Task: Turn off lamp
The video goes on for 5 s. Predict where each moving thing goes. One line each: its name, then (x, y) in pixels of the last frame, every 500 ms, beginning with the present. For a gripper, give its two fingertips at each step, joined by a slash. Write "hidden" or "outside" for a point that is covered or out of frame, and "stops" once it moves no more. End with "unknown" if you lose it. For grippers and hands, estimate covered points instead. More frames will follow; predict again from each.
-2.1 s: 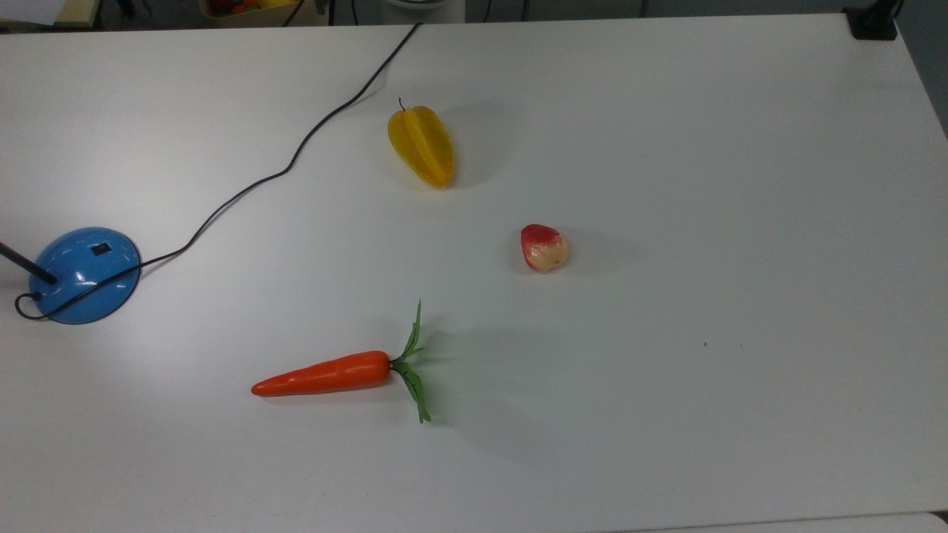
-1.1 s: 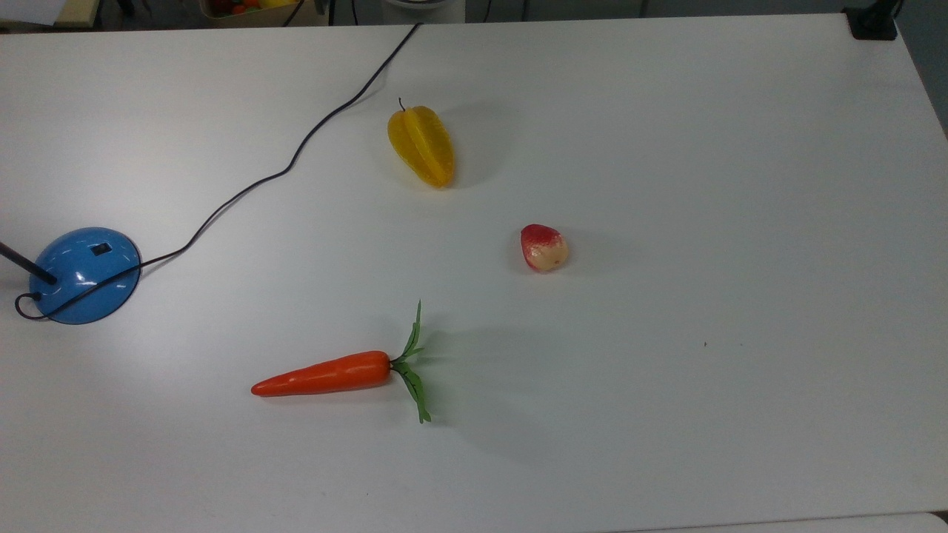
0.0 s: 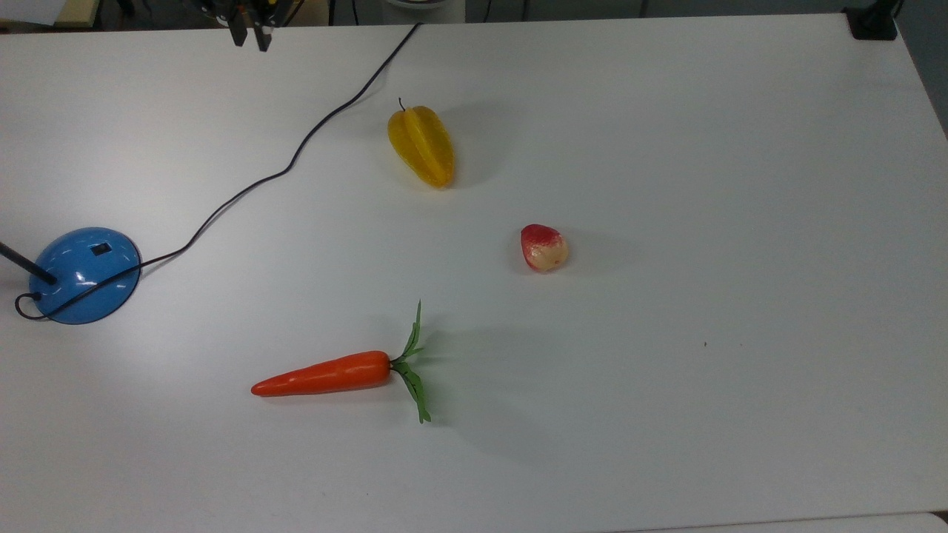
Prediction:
gripper: (240, 38)/(266, 43) (197, 97)/(197, 97) (131, 126)/(131, 127) (78, 167)/(78, 168) (65, 203)/(65, 204) (70, 220)/(70, 221) (86, 234)/(86, 234) (96, 239)/(96, 240) stops

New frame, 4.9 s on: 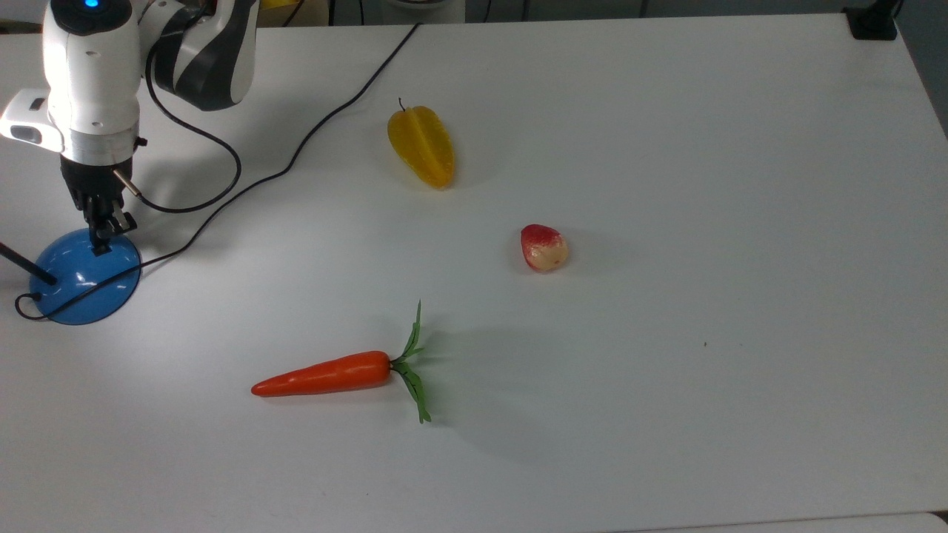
gripper: (101, 241)/(102, 242) (101, 241)/(102, 242) (101, 242)/(101, 242) (92, 242)/(93, 243) (90, 245)/(90, 245) (99, 249)/(99, 250) (101, 250)/(101, 250) (107, 250)/(107, 250) (115, 249)/(115, 249) (121, 245)/(121, 245) (150, 229)/(151, 230)

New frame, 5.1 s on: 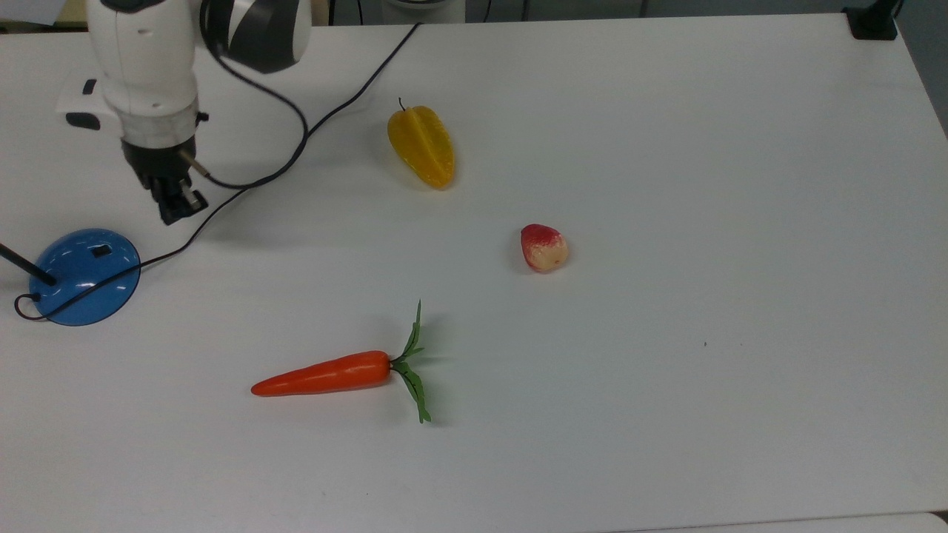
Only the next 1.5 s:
gripper: (169, 219)/(170, 220) (257, 144)/(262, 147) (317, 63)/(353, 73) (303, 32)/(379, 44)

